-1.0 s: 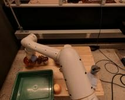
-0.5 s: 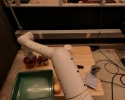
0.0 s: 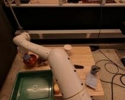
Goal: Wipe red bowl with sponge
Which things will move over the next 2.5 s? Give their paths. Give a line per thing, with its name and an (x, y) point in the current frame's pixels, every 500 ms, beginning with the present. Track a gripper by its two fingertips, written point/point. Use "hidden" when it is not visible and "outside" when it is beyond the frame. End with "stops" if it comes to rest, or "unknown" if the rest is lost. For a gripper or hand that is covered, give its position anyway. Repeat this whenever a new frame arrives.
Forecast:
blue-gray sponge: (27, 57) (26, 60) (30, 61) (32, 59) (29, 58) (27, 58)
robot's right gripper: (24, 55)/(24, 56) (23, 59)/(23, 59) (28, 60)/(27, 60) (29, 57)/(29, 58) (26, 55)/(26, 56) (23, 56)/(23, 57)

